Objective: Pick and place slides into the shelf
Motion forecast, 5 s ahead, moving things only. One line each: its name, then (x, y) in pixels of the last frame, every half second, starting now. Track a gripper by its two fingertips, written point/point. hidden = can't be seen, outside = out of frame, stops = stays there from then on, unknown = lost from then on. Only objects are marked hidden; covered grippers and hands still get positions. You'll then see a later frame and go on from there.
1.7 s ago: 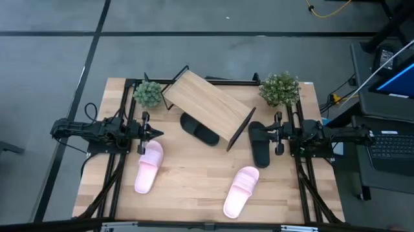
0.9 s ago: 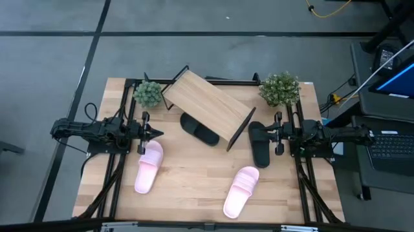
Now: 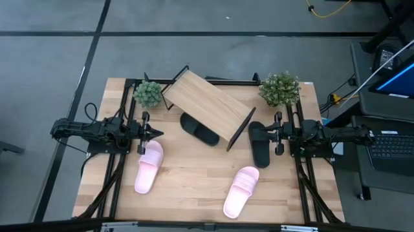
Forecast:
robot's left gripper: (164, 134)/(164, 134) (164, 134)/(164, 134) (164, 134)/(164, 134) (164, 133)/(164, 133) (162, 127)/(162, 127) (169, 124)/(169, 124) (178, 124)/(178, 124) (179, 126)/(179, 126) (186, 132)/(186, 132) (192, 136)/(192, 136) (196, 138)/(196, 138)
robot's right gripper: (259, 132)/(259, 129) (259, 132)/(259, 129) (259, 132)/(259, 129) (259, 132)/(259, 129) (261, 133)/(261, 130) (263, 133)/(263, 133) (258, 132)/(258, 131) (255, 134)/(255, 133) stops

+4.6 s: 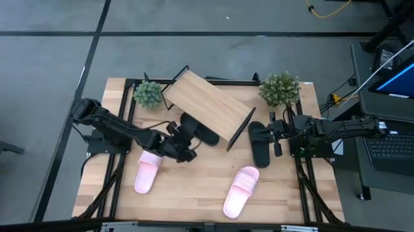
robot's left gripper: (195, 137)/(195, 137) (196, 139)/(196, 139) (201, 139)/(201, 139) (201, 139)/(201, 139) (200, 139)/(201, 139) (199, 135)/(203, 139) (197, 134)/(202, 138) (196, 133)/(200, 136) (196, 131)/(199, 134) (193, 130)/(196, 133) (190, 128)/(193, 131)

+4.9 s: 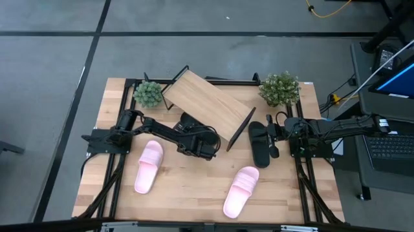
black slide sandal: (199, 130) (197, 131) (193, 135) (190, 142) (186, 149) (183, 154) (185, 153) (188, 151) (189, 146) (189, 129) (190, 119)
robot's left gripper: (190, 128)/(193, 131) (190, 129)/(190, 129) (186, 131)/(186, 131) (183, 138)/(183, 138) (178, 143)/(178, 143) (175, 150)/(175, 150) (177, 150)/(177, 150) (179, 148)/(179, 148) (181, 136)/(181, 136) (180, 119)/(180, 119) (184, 110)/(184, 110)

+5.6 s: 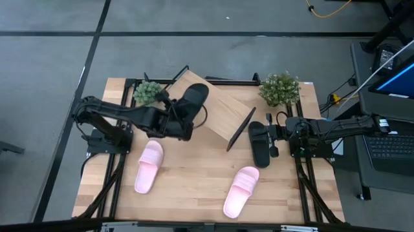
black slide sandal: (191, 108) (195, 101) (200, 99) (201, 98) (201, 97) (197, 90) (196, 87) (195, 90) (192, 94) (188, 95) (187, 91)
robot's left gripper: (183, 97)/(183, 97) (192, 90)/(192, 90) (195, 85)/(195, 85) (200, 88)/(200, 88) (195, 85)/(195, 85) (192, 78)/(192, 78) (190, 76)/(190, 76) (189, 79)/(189, 79) (185, 85)/(185, 85) (182, 84)/(182, 84) (179, 80)/(179, 80)

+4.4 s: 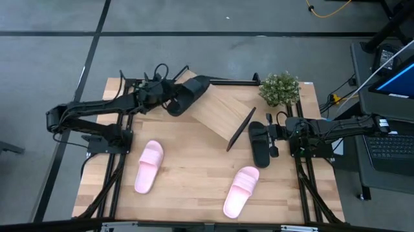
black slide sandal: (188, 96) (187, 91) (186, 90) (185, 89) (185, 86) (184, 86) (183, 86) stops
robot's left gripper: (182, 85)/(182, 85) (180, 81)/(180, 81) (179, 80)/(179, 80) (179, 78)/(179, 78) (180, 76)/(180, 76) (179, 76)/(179, 76) (178, 76)/(178, 76) (177, 76)/(177, 76) (176, 75)/(176, 76) (175, 73)/(177, 77) (174, 72)/(177, 77)

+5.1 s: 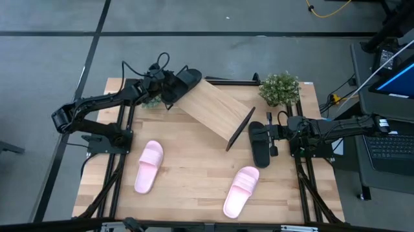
robot's left gripper: (174, 73)/(178, 78) (176, 76)/(179, 81) (176, 78)/(179, 83) (175, 78)/(179, 84) (175, 78)/(178, 83) (177, 79)/(180, 85) (175, 83)/(178, 89) (172, 89)/(175, 94) (174, 105)/(174, 105) (173, 121)/(173, 121) (170, 138)/(170, 138)
robot's right gripper: (251, 136)/(250, 135) (251, 136)/(250, 135) (251, 136)/(250, 135) (251, 136)/(250, 135) (251, 136)/(250, 135) (251, 136)/(250, 135) (251, 136)/(251, 135) (251, 136)/(250, 135) (251, 138)/(251, 138) (253, 148)/(253, 148) (252, 155)/(252, 155)

